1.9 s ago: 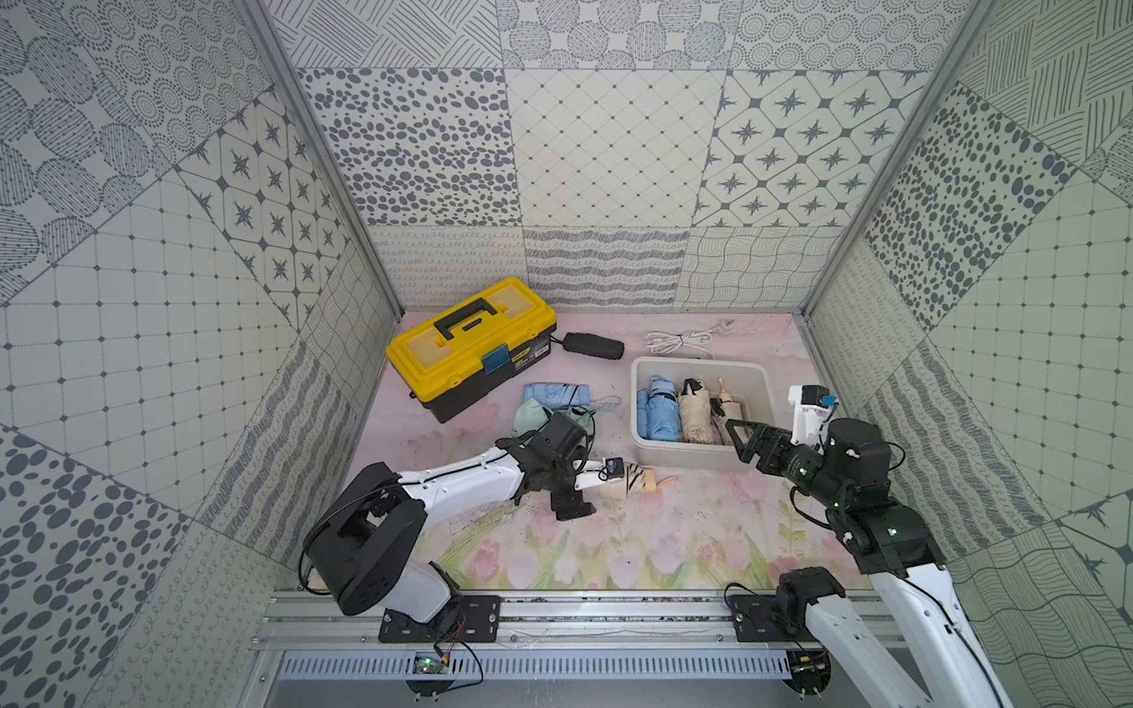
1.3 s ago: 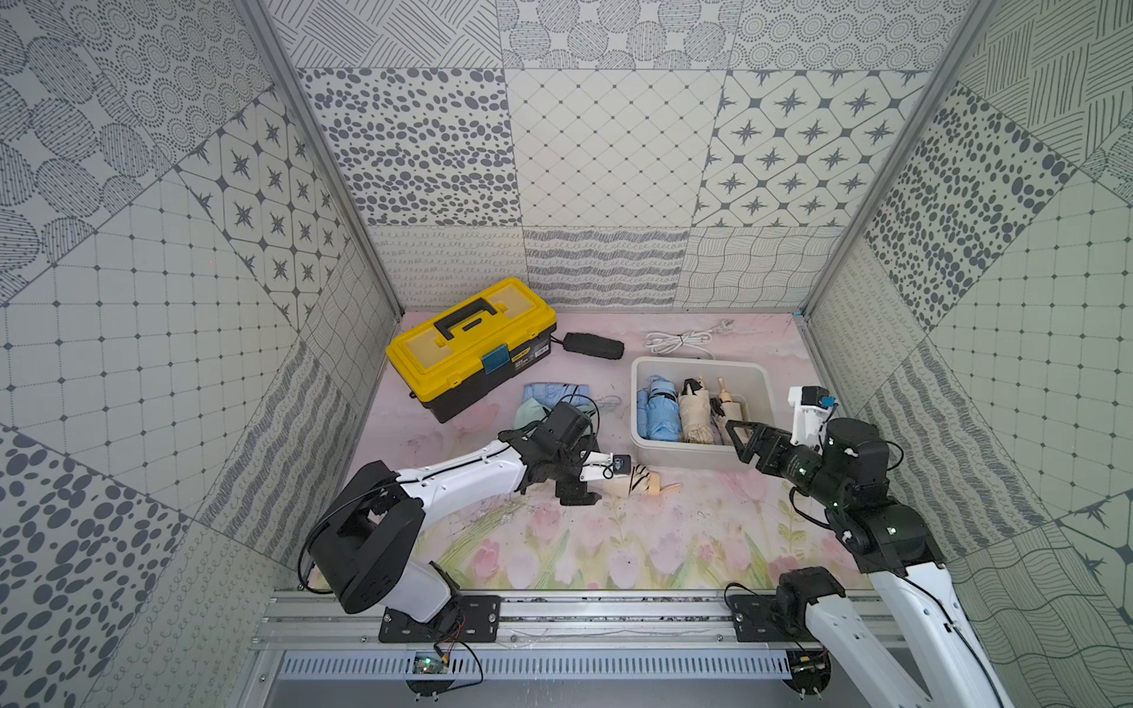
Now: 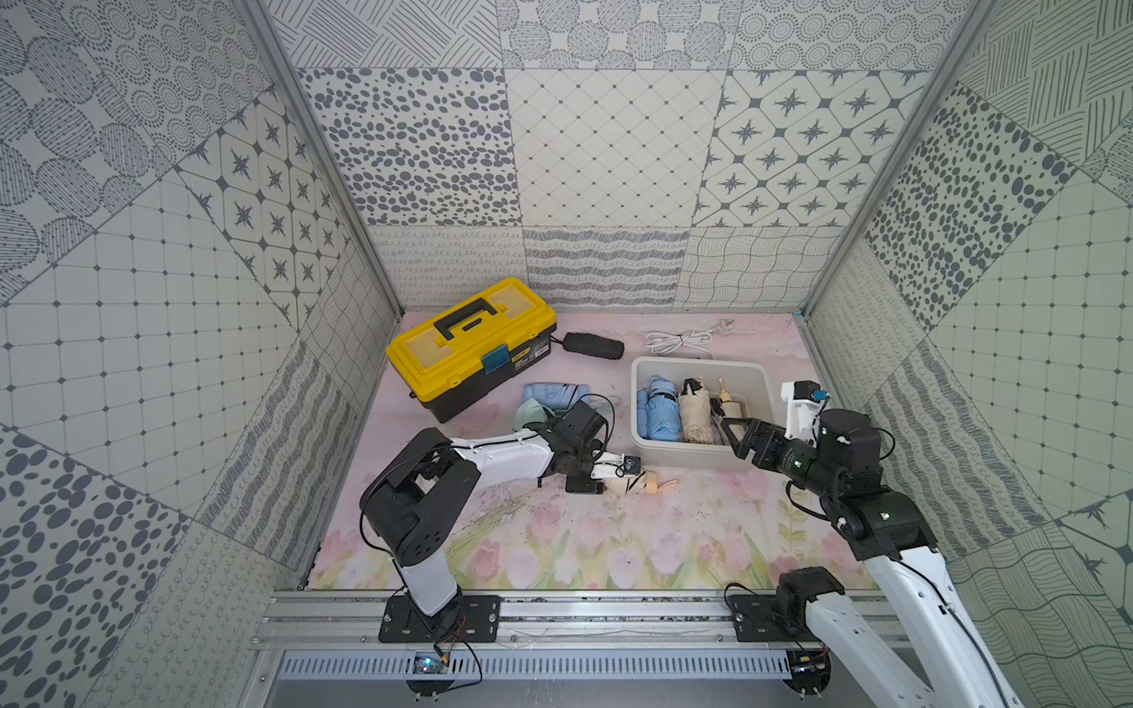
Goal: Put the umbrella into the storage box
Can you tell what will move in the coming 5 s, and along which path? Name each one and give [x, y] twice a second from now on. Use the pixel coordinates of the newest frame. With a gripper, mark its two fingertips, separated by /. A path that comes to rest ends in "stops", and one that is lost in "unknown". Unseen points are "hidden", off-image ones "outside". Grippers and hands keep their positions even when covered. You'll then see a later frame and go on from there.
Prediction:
beige folded umbrella: [614, 478] [600, 487] [589, 483] [593, 446] [609, 428] [623, 421] [623, 421] [627, 417] [655, 404] [695, 382] [681, 382]
left gripper: [604, 489]/[602, 467] [589, 501]/[589, 478] [577, 503]/[568, 483] [586, 476]/[570, 460] [611, 457]/[589, 444] [623, 458]/[602, 442] [625, 456]/[604, 442] [626, 453]/[602, 440] [631, 443]/[594, 435] [628, 427]/[600, 430] [636, 409]/[619, 409]
right gripper: [720, 423]/[731, 418] [722, 425]/[733, 419] [715, 430]/[728, 425] [697, 437]/[712, 432] [630, 448]/[653, 439] [609, 437]/[635, 430] [611, 429]/[637, 425] [618, 422]/[637, 424] [641, 405]/[660, 405] [679, 376]/[700, 375] [666, 378]/[688, 372]

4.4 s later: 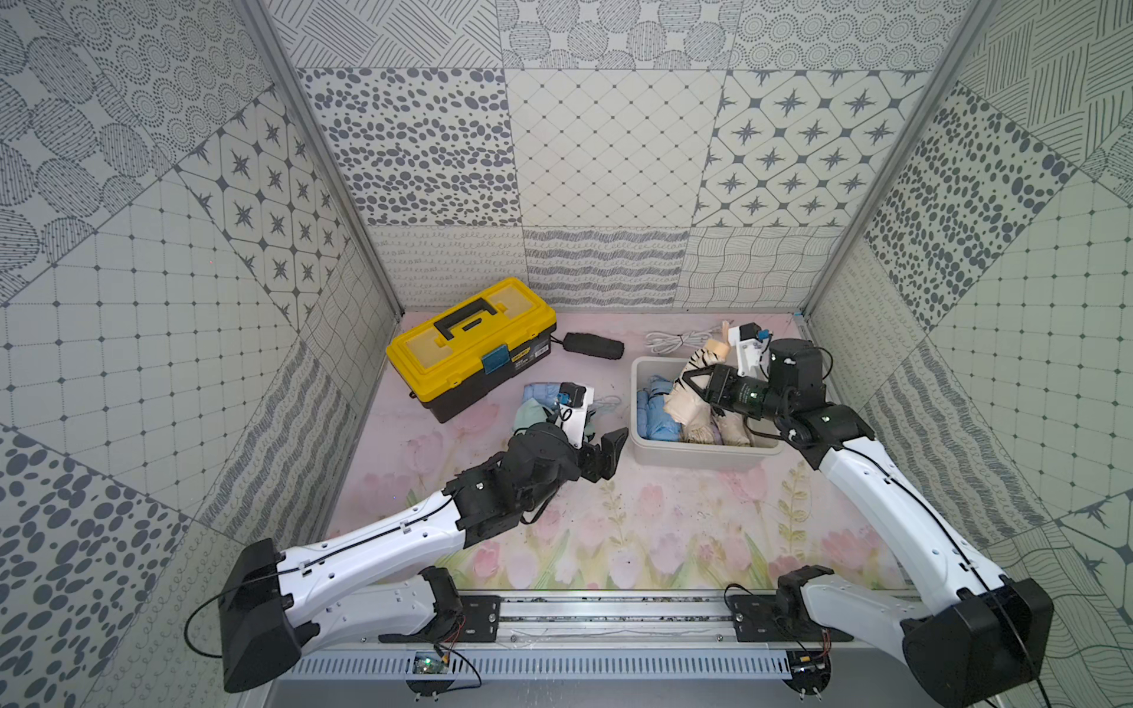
beige folded umbrella: [697, 382] [684, 382] [668, 392] [653, 406] stops
left gripper: [627, 430]/[597, 434] [634, 412]/[616, 413] [639, 405]/[624, 403] [637, 418]/[627, 407] [639, 418]/[628, 407] [637, 419]/[626, 409] [609, 399]/[594, 395] [585, 410]/[572, 398] [567, 446]/[562, 413] [558, 451]/[556, 413] [556, 444]/[554, 409]
right gripper: [682, 375]/[703, 375] [669, 378]/[690, 373] [655, 388]/[676, 380] [642, 397]/[662, 394] [647, 413]/[663, 399] [654, 420]/[666, 401] [671, 413]/[686, 398] [681, 413]/[697, 400] [684, 416]/[699, 406] stops

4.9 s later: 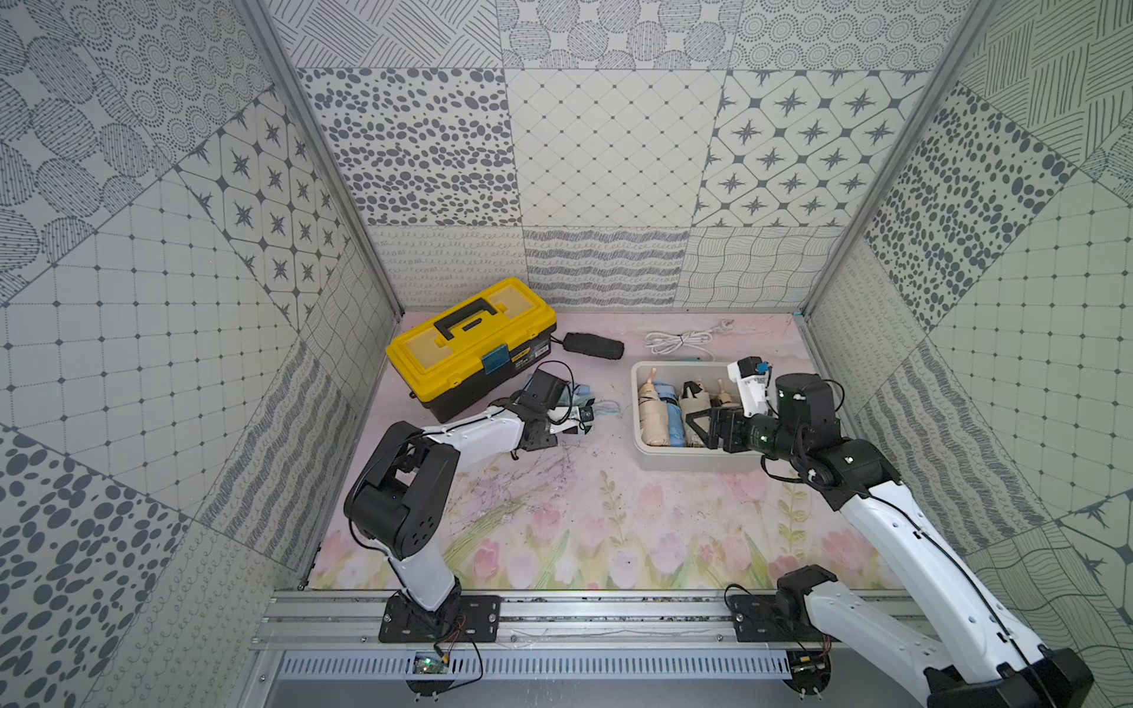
mint green folded umbrella: [552, 423] [552, 423] [552, 423] [550, 423] [544, 423] [547, 412] [588, 423] [627, 425] [639, 414] [666, 412] [694, 409]
left gripper: [556, 444]/[554, 409] [556, 442]/[554, 409] [555, 441]/[554, 409] [551, 439]/[550, 411] [544, 439]/[542, 412] [547, 437]/[529, 421] [595, 441]/[572, 432] [634, 444]/[612, 435] [646, 435]/[618, 430] [640, 419]/[615, 418] [638, 403]/[617, 403]
right gripper: [685, 418]/[699, 409] [684, 420]/[698, 411] [683, 421]/[697, 412] [683, 421]/[697, 412] [689, 423]/[703, 416] [687, 428]/[703, 421] [630, 430]/[652, 421] [614, 418]/[637, 411] [627, 409]/[646, 405] [658, 397]/[677, 392] [691, 385]/[708, 380]

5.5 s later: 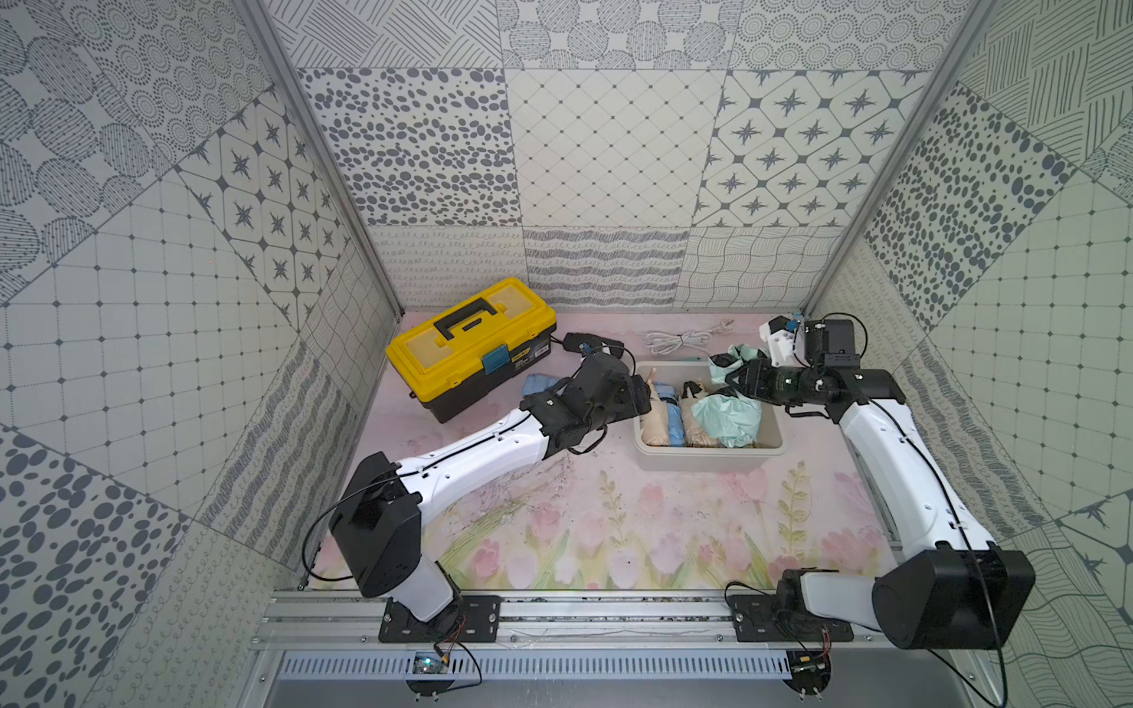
left gripper: [650, 386]/[635, 381] [657, 405]/[646, 389] [653, 414]/[644, 396] [655, 413]/[645, 395] [656, 412]/[646, 394] [649, 404]/[638, 386] [609, 373]/[600, 354] [589, 391]/[572, 373] [574, 407]/[566, 377] stops
right gripper: [724, 377]/[740, 370] [731, 389]/[745, 381] [720, 398]/[733, 384] [719, 401]/[732, 385] [717, 403]/[730, 387] [714, 401]/[729, 385] [710, 379]/[726, 372] stops

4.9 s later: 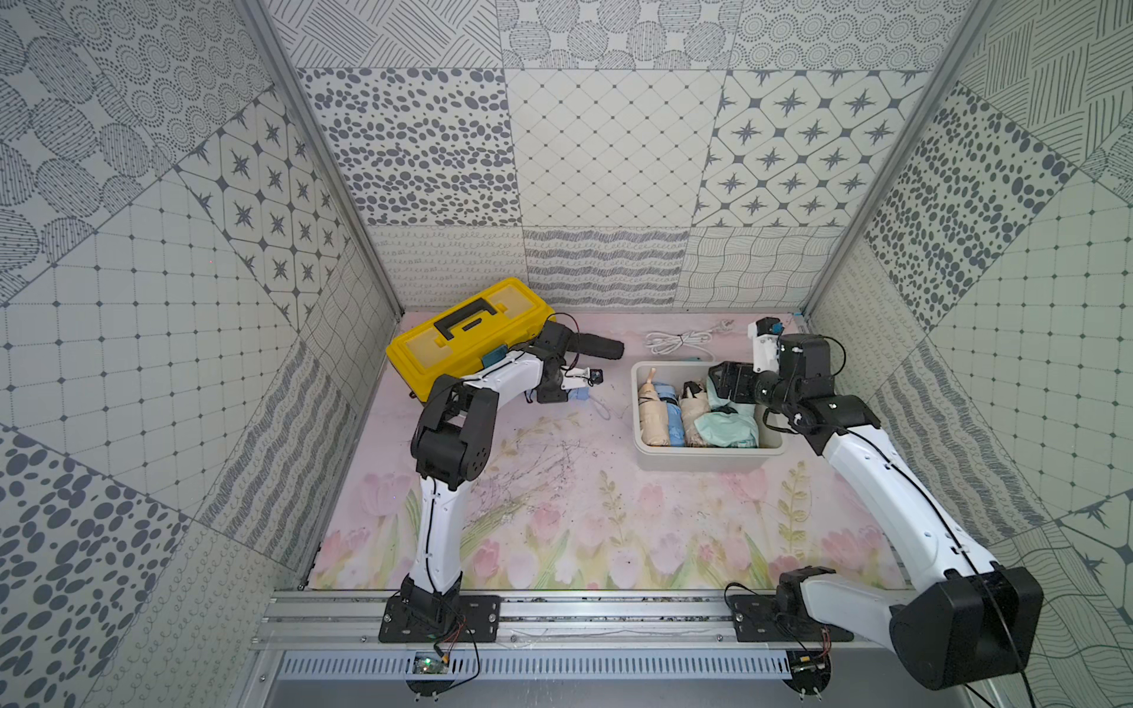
light blue folded umbrella: [558, 391] [559, 398] [578, 409] [598, 421] [613, 427] [621, 426] [626, 424] [653, 428] [679, 413] [692, 406] [688, 412]
left gripper: [568, 398]/[566, 379] [568, 407]/[566, 388] [582, 419]/[574, 403] [598, 433]/[585, 420] [613, 441]/[598, 430] [623, 442]/[605, 432] [634, 439]/[605, 431] [639, 432]/[605, 430] [644, 421]/[619, 419] [646, 413]/[627, 410] [647, 408]/[627, 403]
right gripper: [710, 370]/[726, 363] [713, 373]/[729, 368] [681, 398]/[699, 392] [645, 419]/[666, 412] [624, 418]/[646, 412] [622, 412]/[641, 406] [625, 408]/[645, 403] [650, 400]/[669, 396] [675, 383]/[694, 379] [686, 376]/[704, 370] [678, 379]/[696, 371]

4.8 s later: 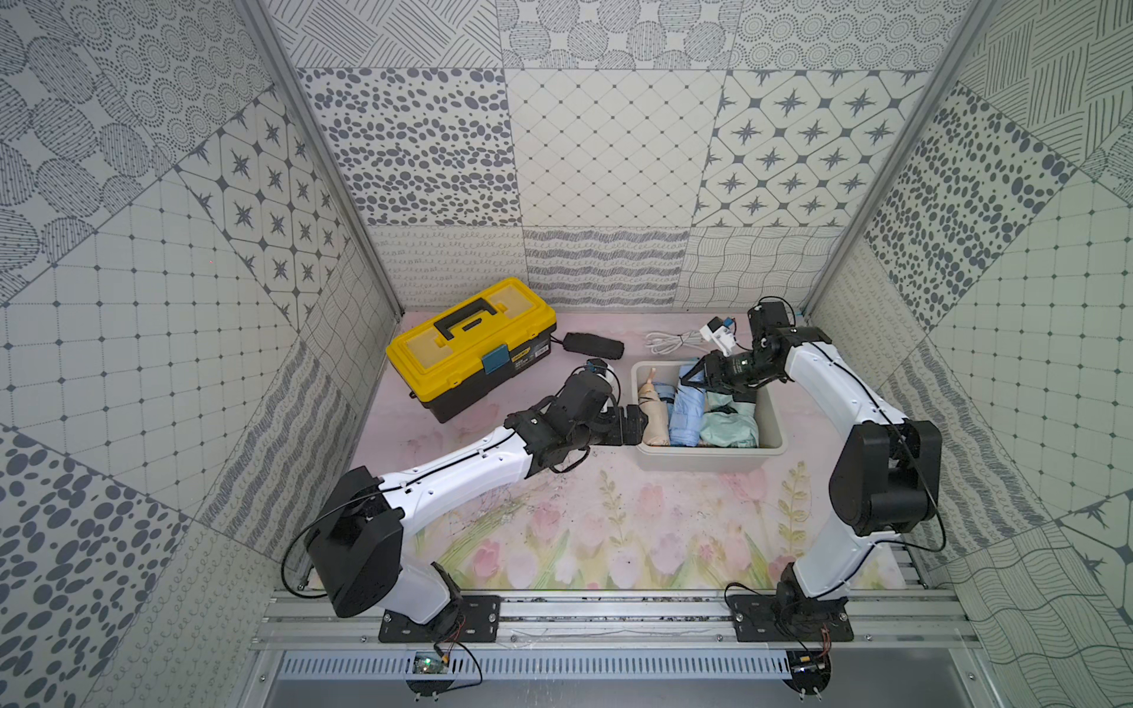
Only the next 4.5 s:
beige folded umbrella: [653, 411] [653, 411] [653, 410] [646, 397] [643, 389] [649, 404] [655, 426] stops
mint green folded umbrella: [726, 414] [726, 414] [726, 414] [723, 409] [719, 413] [726, 438] [737, 461] stops
light blue folded umbrella: [689, 411] [687, 414] [686, 413] [679, 403] [673, 401] [679, 419] [685, 440] stops
white storage box: [706, 414] [706, 414] [706, 414] [698, 408] [692, 408] [697, 428] [706, 447] stops
left gripper: [646, 412]/[627, 407] [648, 402]/[628, 396] [643, 377]/[625, 369] [646, 351]/[632, 349] [645, 350]/[635, 352] [649, 370]/[638, 365] [667, 383]/[655, 378] [657, 353]/[644, 341] [634, 347]/[624, 332] [611, 366]/[607, 338]
right gripper: [680, 379]/[697, 373] [674, 381]/[694, 366] [700, 374]/[717, 366] [708, 361]/[724, 354] [706, 362]/[722, 355] [709, 366]/[725, 359] [714, 372]/[730, 366] [714, 371]/[730, 365] stops

